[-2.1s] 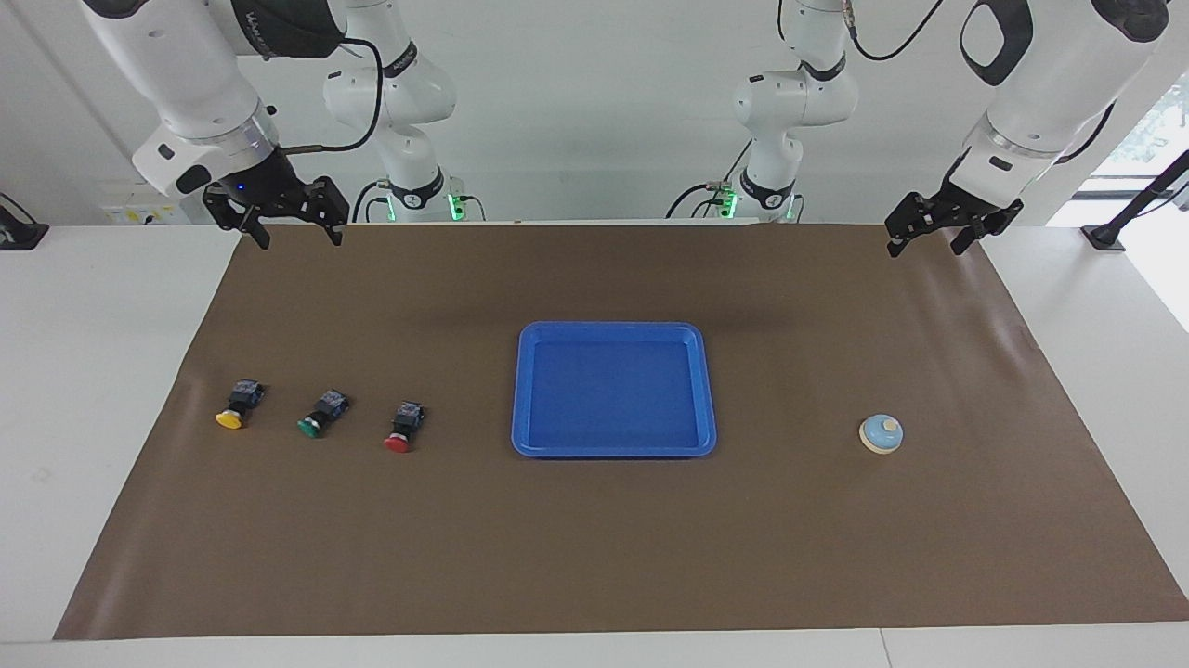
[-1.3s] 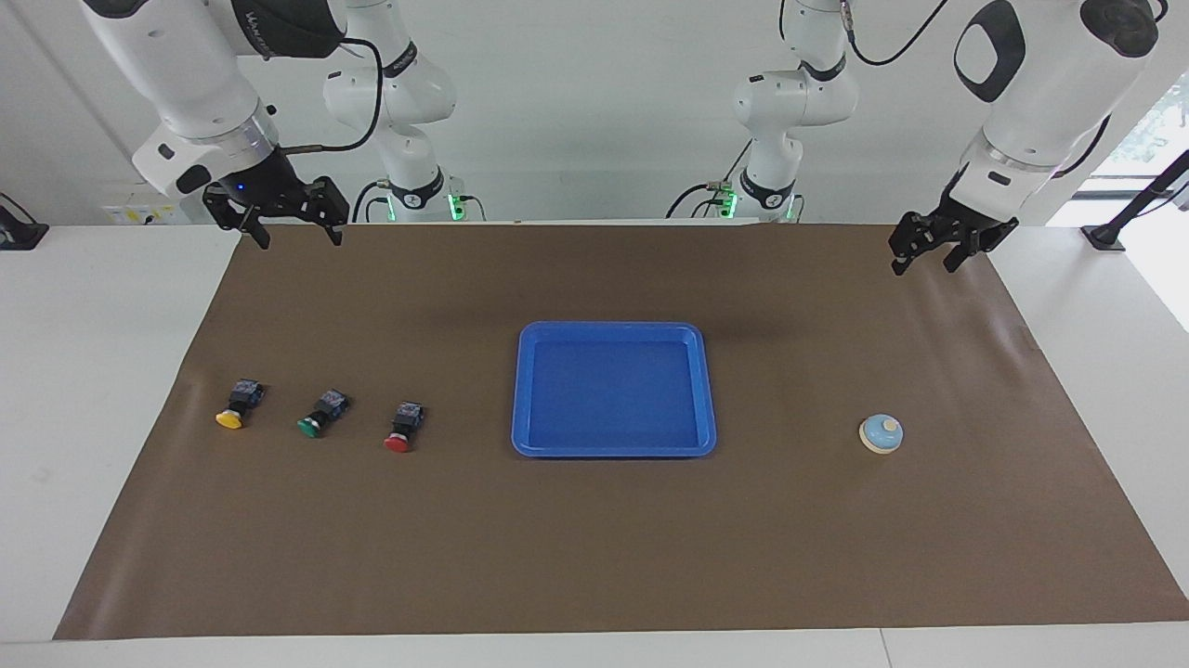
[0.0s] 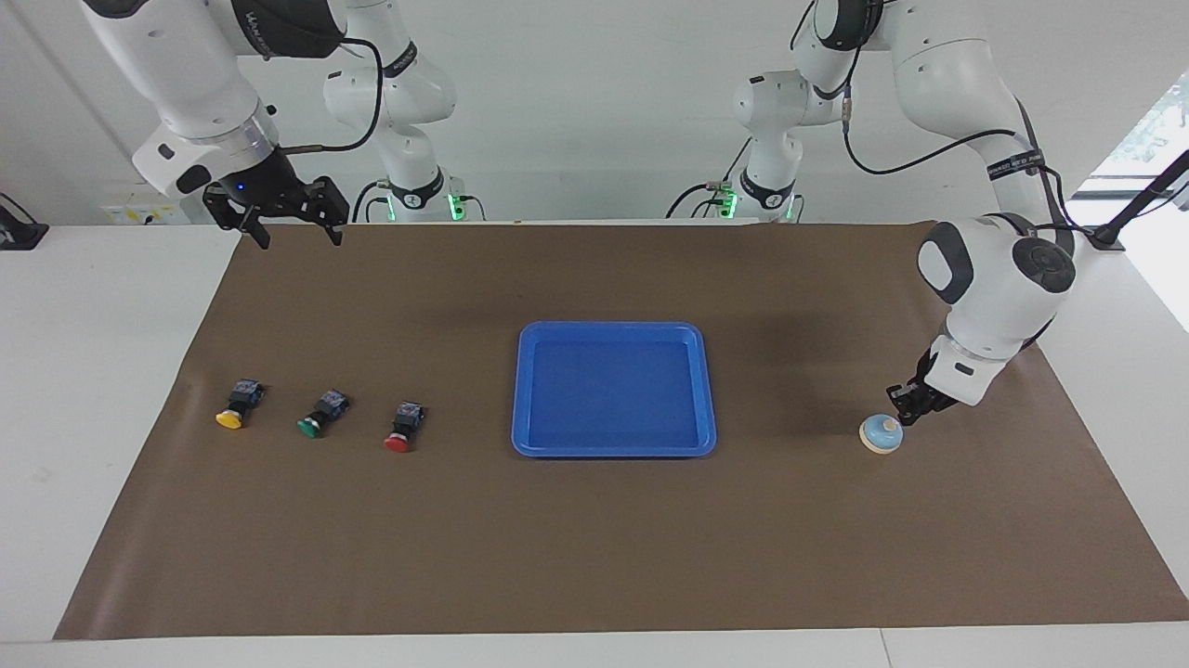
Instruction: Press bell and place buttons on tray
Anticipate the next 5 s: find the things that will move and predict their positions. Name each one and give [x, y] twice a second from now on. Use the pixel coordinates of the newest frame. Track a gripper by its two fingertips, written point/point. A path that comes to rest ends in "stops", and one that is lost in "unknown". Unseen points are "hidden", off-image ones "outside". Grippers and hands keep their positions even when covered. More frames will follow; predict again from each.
robot's left gripper: [911, 420]/[912, 420] [904, 423]/[905, 423] [900, 426]/[901, 426] [924, 366]/[939, 364] [918, 266]/[977, 260] [909, 261]/[968, 256] [895, 262]/[954, 258] [890, 262]/[950, 258] [894, 260]/[954, 257] stops
robot's right gripper: [268, 242]/[335, 239] [268, 242]/[335, 239] [268, 242]/[335, 239] [268, 242]/[335, 239] [265, 242]/[333, 240] [269, 253]/[337, 251] [331, 317]/[392, 318] [364, 383]/[419, 389] [372, 417]/[424, 423] [376, 427]/[426, 433] [393, 429]/[416, 432]

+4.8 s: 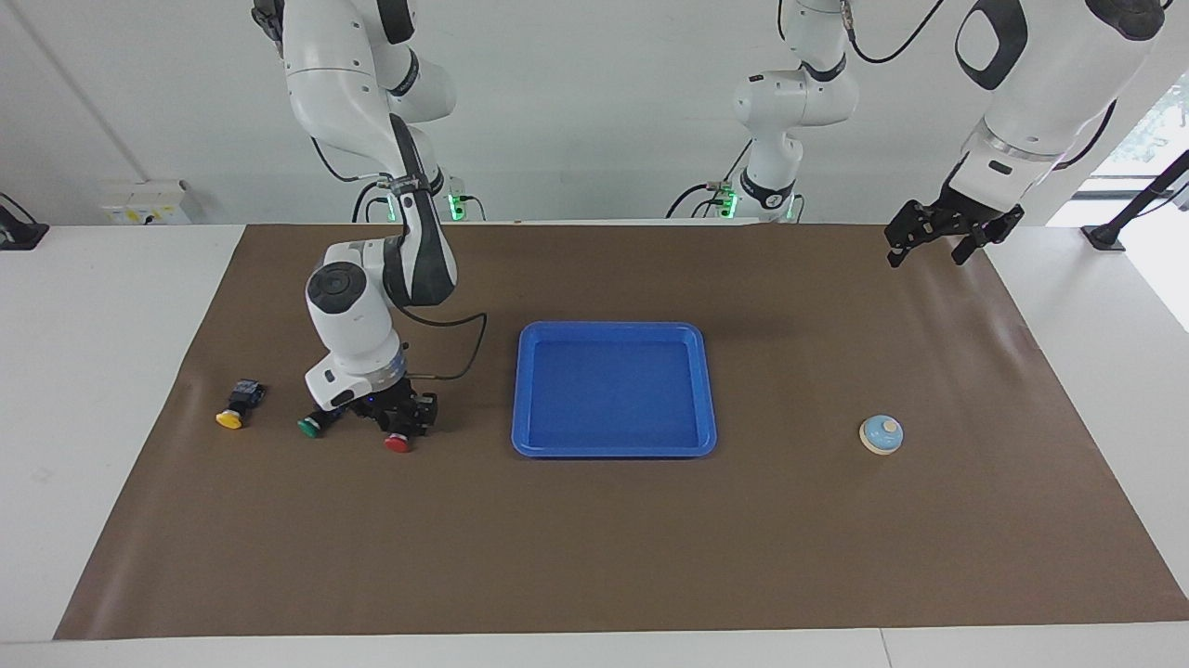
red push button: [403, 427] [403, 422] [459, 397] [544, 375] [564, 386] stops
robot's right gripper: [385, 427]/[422, 432] [394, 426]/[418, 429] [446, 394]/[472, 396] [545, 375]/[569, 377] [555, 389]/[577, 391] [551, 390]/[574, 395] [525, 373]/[573, 388] [409, 363]/[460, 379] [307, 380]/[355, 396] [297, 394]/[343, 410] [307, 408]/[348, 423]

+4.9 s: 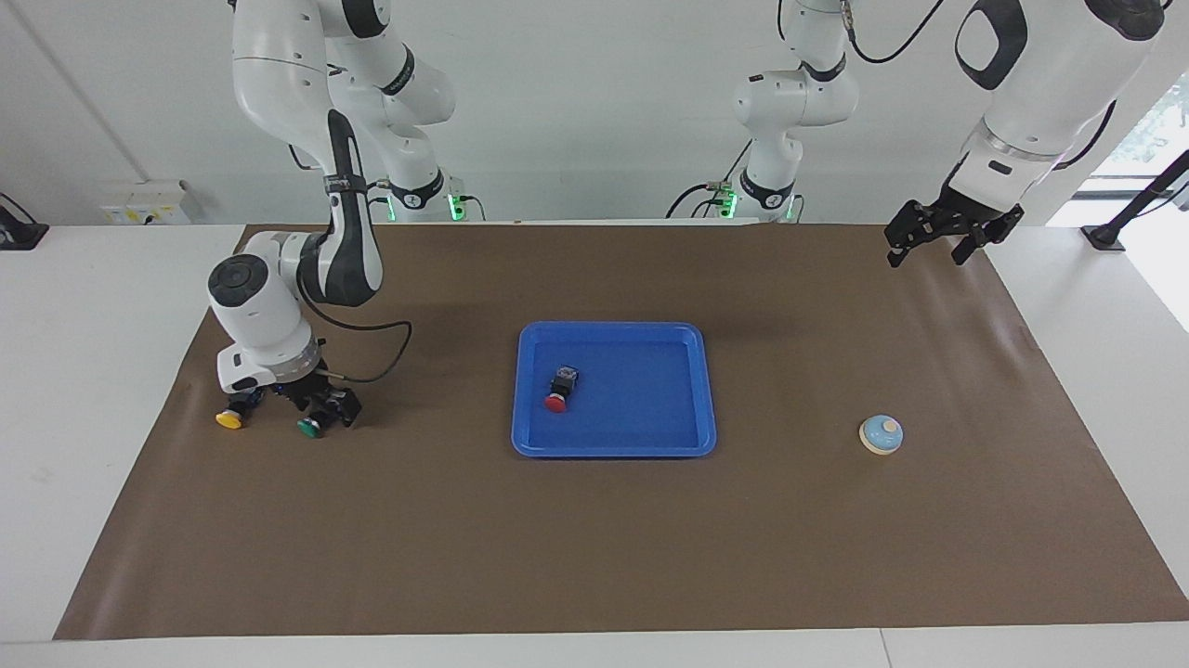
green push button: [323, 414] [327, 415] [359, 406] [432, 387] [551, 376] [614, 374] stops
robot's right gripper: [304, 408]/[347, 423] [323, 414]/[344, 422] [344, 409]/[367, 415] [429, 383]/[454, 389] [574, 352]/[598, 359] [606, 377]/[629, 382] [601, 375]/[625, 380] [577, 355]/[625, 370] [438, 353]/[491, 372] [251, 375]/[311, 385] [191, 388]/[244, 400]

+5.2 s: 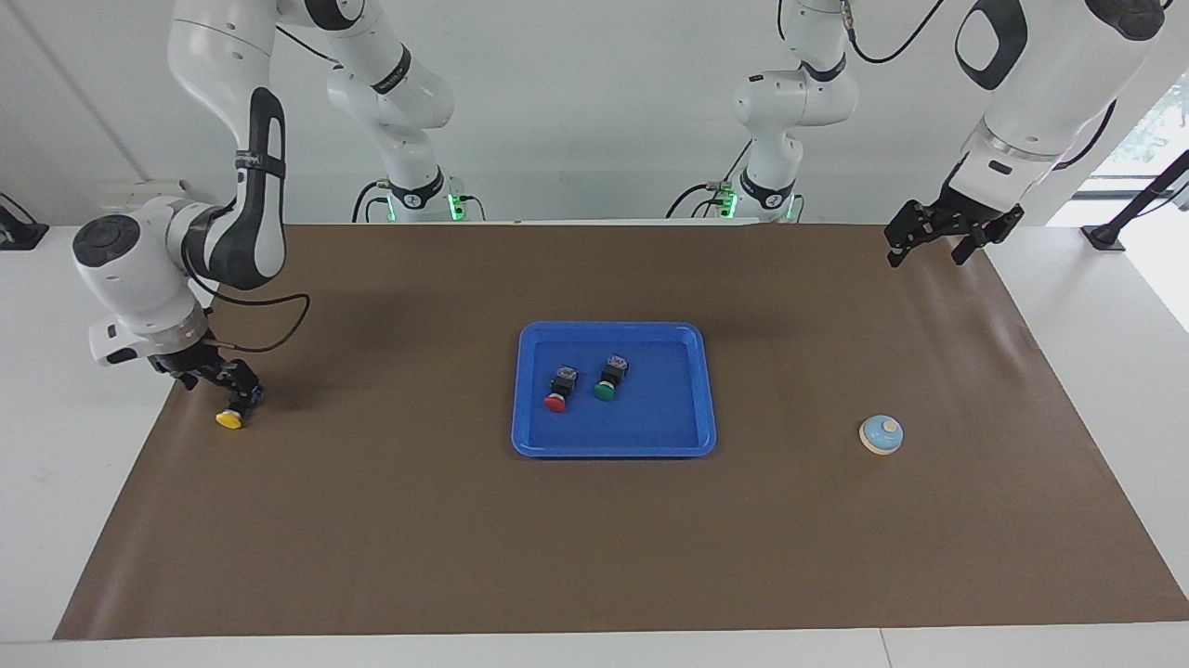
yellow push button: [240, 403] [240, 403] [236, 405] [271, 406] [402, 390] [530, 357] [608, 357] [645, 367] [653, 362] stops
robot's right gripper: [192, 387]/[243, 400] [211, 388]/[259, 400] [235, 393]/[257, 398] [262, 394]/[286, 397] [393, 376]/[417, 381] [525, 343]/[549, 348] [609, 347]/[632, 352] [638, 358]/[660, 361] [646, 352]/[667, 354] [642, 344]/[682, 347] [612, 338]/[663, 349]

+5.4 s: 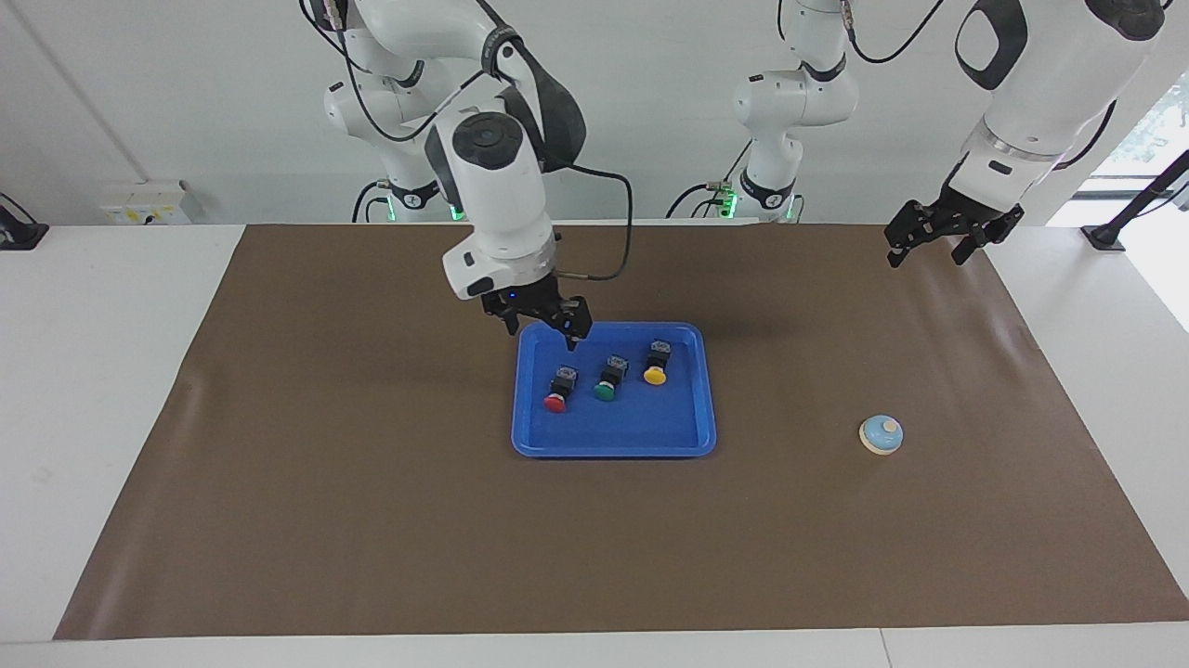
robot's left gripper: [899, 260]/[959, 256] [899, 262]/[959, 258] [913, 331]/[920, 331] [893, 404]/[894, 404] [906, 414]/[907, 414] [908, 419]/[909, 419] [902, 432]/[902, 432] [902, 428]/[903, 428] [920, 355]/[959, 351] [911, 268]/[971, 264] [902, 257]/[962, 254]
robot's right gripper: [519, 332]/[573, 346] [411, 333]/[471, 336] [284, 315]/[350, 309] [248, 240]/[318, 236] stops

